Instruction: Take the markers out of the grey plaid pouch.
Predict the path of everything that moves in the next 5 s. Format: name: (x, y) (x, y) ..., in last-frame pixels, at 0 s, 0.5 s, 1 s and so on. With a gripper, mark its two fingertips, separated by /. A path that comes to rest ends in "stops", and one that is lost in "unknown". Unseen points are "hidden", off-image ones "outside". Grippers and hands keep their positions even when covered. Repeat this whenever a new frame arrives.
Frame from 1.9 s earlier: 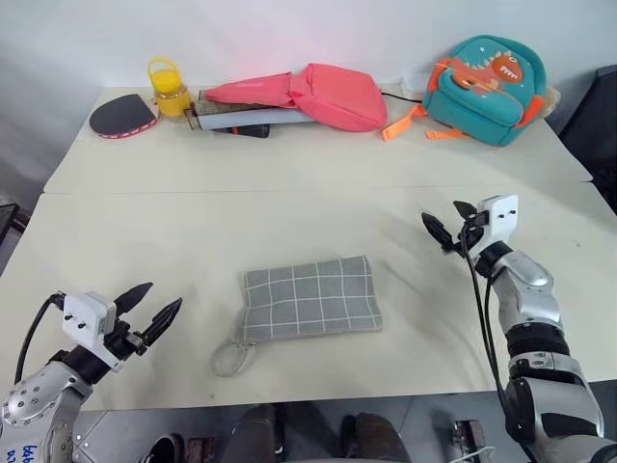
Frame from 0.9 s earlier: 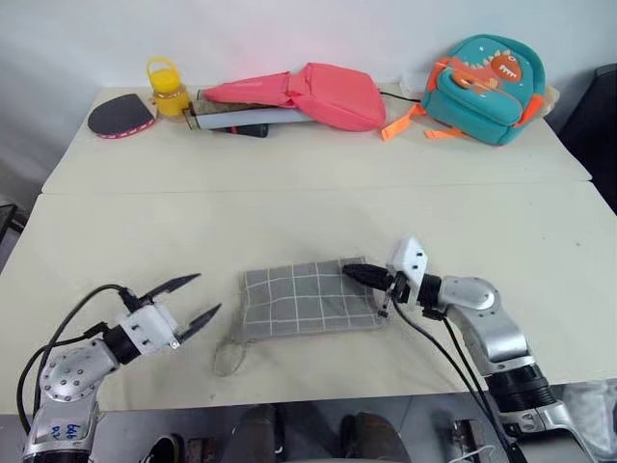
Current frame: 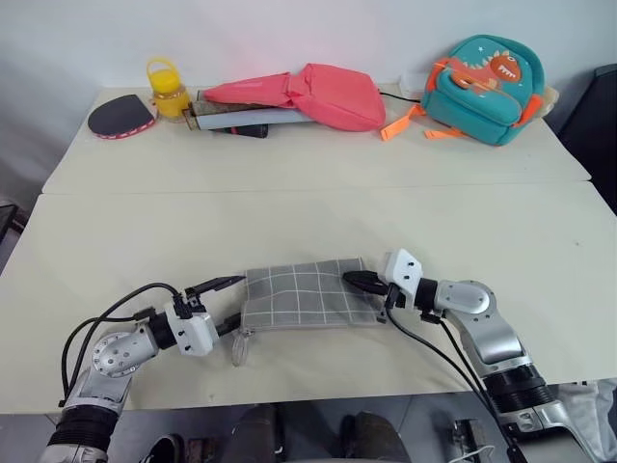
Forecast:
grey plaid pouch: (310, 294) (308, 289) (296, 260) (316, 241) (329, 237) (325, 239) (304, 245) (300, 247) (311, 246) (320, 248) (330, 247)
left gripper: (247, 277)/(253, 314) (253, 285)/(251, 291) (244, 260)/(243, 269) (271, 255)/(269, 263) (284, 255)/(282, 262) (282, 256)/(280, 264) (251, 250)/(250, 257) (245, 249)/(243, 255) (257, 252)/(258, 259) (268, 249)/(270, 256) (284, 248)/(287, 254)
right gripper: (342, 276)/(346, 281) (342, 276)/(346, 281) (334, 266)/(342, 242) (302, 294)/(314, 269) (280, 297)/(296, 278) (296, 290)/(302, 282) (352, 276)/(355, 271) (378, 254)/(386, 235) (325, 264)/(330, 254) (305, 262)/(307, 255) (313, 255)/(307, 242)

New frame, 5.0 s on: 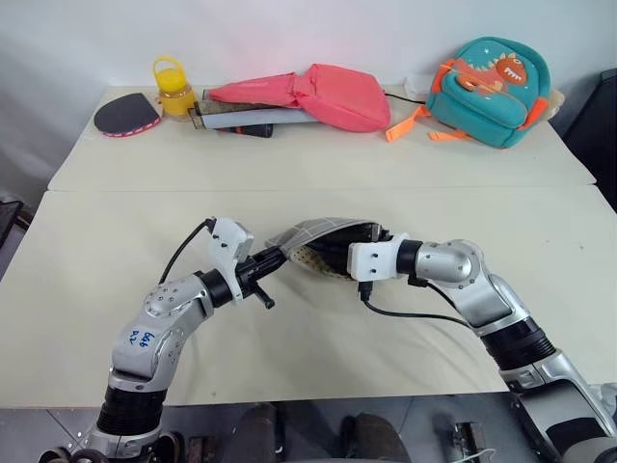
grey plaid pouch: (330, 247) (337, 248) (353, 258) (358, 260) (355, 260) (354, 258) (355, 260) (354, 258) (358, 259) (354, 259) (349, 258)
left gripper: (284, 248)/(287, 254) (288, 250)/(291, 256) (303, 268)/(306, 274) (311, 274)/(313, 278) stops
right gripper: (313, 255)/(307, 242) (318, 258)/(308, 241) (325, 268)/(319, 256) (329, 272)/(325, 261) (334, 274)/(331, 256) (335, 273)/(332, 256) (335, 276)/(332, 257) (334, 272)/(332, 259) (335, 270)/(332, 261) (331, 271)/(329, 262) (326, 273)/(324, 262)

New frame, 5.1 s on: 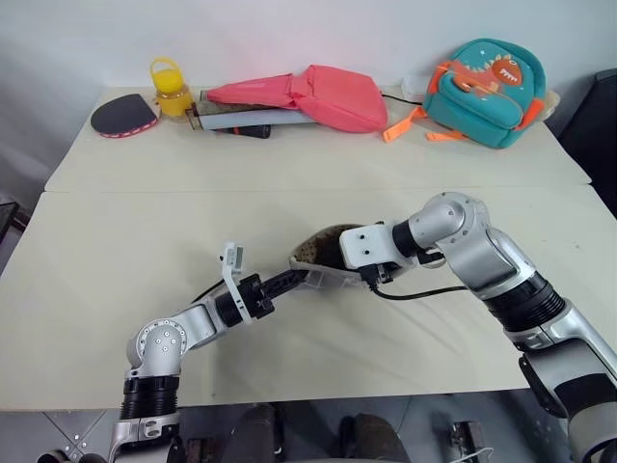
green-capped highlighter marker: hidden hidden hidden hidden hidden (358, 259) (371, 159) (431, 210) hidden hidden hidden
right gripper: (325, 273)/(323, 262) (322, 272)/(320, 261) (321, 272)/(319, 261) (322, 275)/(321, 265) (325, 270)/(324, 260) (342, 262)/(343, 252) (337, 166)/(345, 145) (409, 211)/(415, 198) (383, 229)/(390, 209) (357, 247)/(365, 220) (341, 261)/(341, 231)

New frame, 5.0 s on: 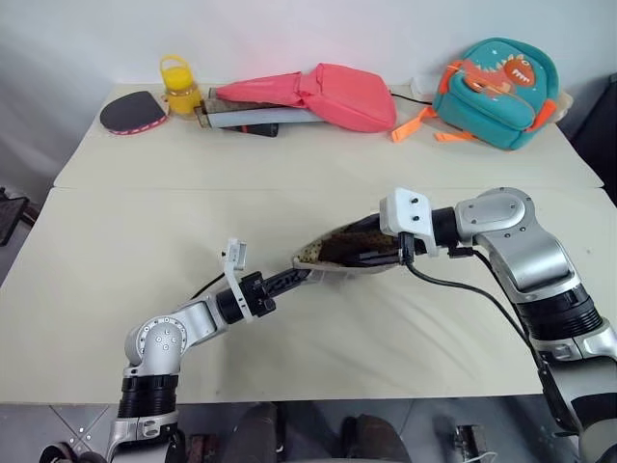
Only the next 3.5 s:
grey plaid pouch: (352, 250) (353, 253) (354, 255) (337, 245) (294, 213) (251, 181) (240, 174) (266, 206)
black marker with red cap: hidden hidden hidden hidden hidden (365, 175) (379, 209) (393, 238)
left gripper: (309, 270)/(310, 274) (310, 271)/(311, 276) (310, 272)/(312, 277) (293, 259)/(296, 264) (253, 224)/(256, 230) (212, 189)/(217, 196) (195, 193)/(206, 202) (200, 246)/(222, 258)
right gripper: (341, 261)/(341, 231) (336, 264)/(335, 243) (330, 267)/(329, 255) (337, 255)/(337, 245) (349, 226)/(351, 215) (361, 197)/(366, 185) (381, 212)/(388, 199) (397, 234)/(410, 212)

